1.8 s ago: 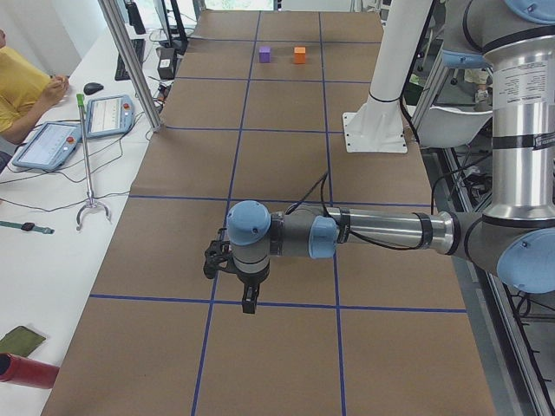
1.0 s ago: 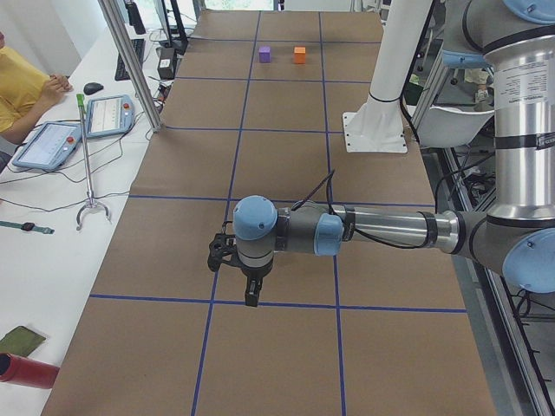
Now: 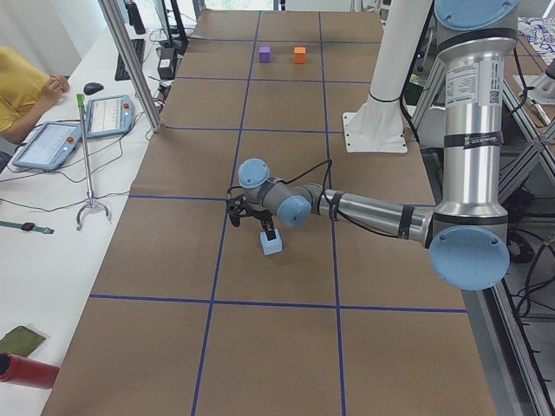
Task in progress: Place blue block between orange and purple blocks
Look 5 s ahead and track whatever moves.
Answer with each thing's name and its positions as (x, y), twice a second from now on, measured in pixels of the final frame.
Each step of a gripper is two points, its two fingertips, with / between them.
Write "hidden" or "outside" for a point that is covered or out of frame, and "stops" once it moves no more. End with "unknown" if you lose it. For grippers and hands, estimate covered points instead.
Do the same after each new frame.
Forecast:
light blue block: (271, 243) (271, 243) (271, 243) (271, 243) (271, 243) (267, 228) (268, 191) (273, 148) (278, 106) (281, 102) (283, 106)
robot's left gripper: (270, 238)/(264, 215) (277, 242)/(270, 221) (277, 248)/(272, 226) (277, 250)/(272, 229) (278, 253)/(274, 234) (275, 241)/(273, 228) (271, 169)/(271, 159) (284, 117)/(285, 109) (283, 108)/(284, 100) (285, 110)/(286, 100) (281, 101)/(282, 89)

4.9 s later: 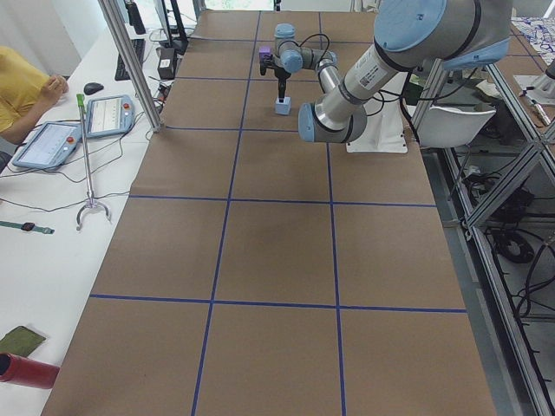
robot's left gripper: (282, 103)/(283, 91) (273, 111)/(273, 96) (272, 141)/(272, 124) (273, 147)/(273, 131) stops
robot's right gripper: (279, 10)/(277, 5) (272, 20)/(272, 15) (270, 60)/(272, 54) (272, 91)/(274, 83) (276, 99)/(279, 90) (279, 103)/(281, 94) (282, 106)/(284, 97) (282, 108)/(283, 99) (280, 113)/(282, 104) (281, 113)/(282, 106) (276, 84)/(278, 79)

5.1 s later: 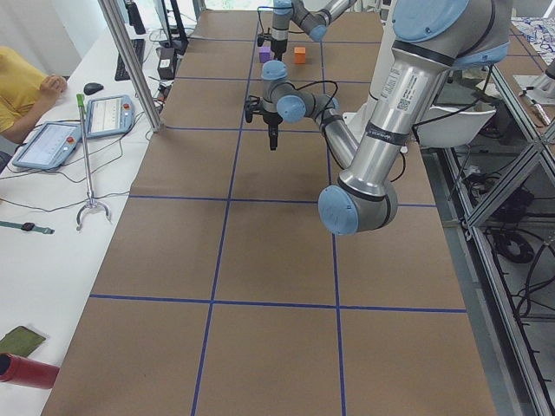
robot's left gripper: (273, 150)/(273, 133) (273, 150)/(273, 133) (273, 149)/(273, 133) (274, 149)/(273, 132) (274, 148)/(273, 132) (275, 148)/(273, 131) (275, 147)/(273, 131) (274, 148)/(273, 131) (274, 147)/(273, 130) (269, 144)/(269, 127) (249, 169)/(254, 150)
robot's right gripper: (276, 79)/(277, 74) (278, 57)/(278, 51) (281, 52)/(282, 47) (281, 54)/(282, 49) (281, 57)/(282, 52) (279, 59)/(280, 54) (280, 60)/(280, 55) (280, 61)/(281, 53) (282, 52)/(283, 45) (278, 34)/(280, 28) (275, 19)/(277, 13)

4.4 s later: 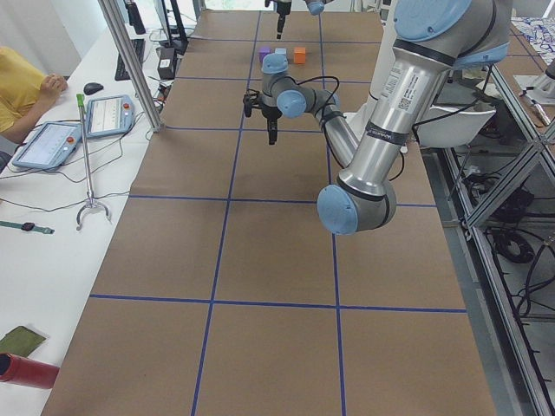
robot's left gripper: (272, 145)/(271, 128) (256, 159)/(259, 141) (230, 210)/(240, 188) (221, 254)/(233, 228) (228, 269)/(237, 241) (230, 273)/(239, 244) (235, 274)/(243, 245) (237, 276)/(245, 247) (238, 278)/(246, 249) stops
robot's right gripper: (279, 38)/(281, 32) (276, 22)/(278, 17) (269, 8)/(270, 1) (268, 1)/outside (268, 2)/outside (267, 3)/outside (266, 5)/outside stops

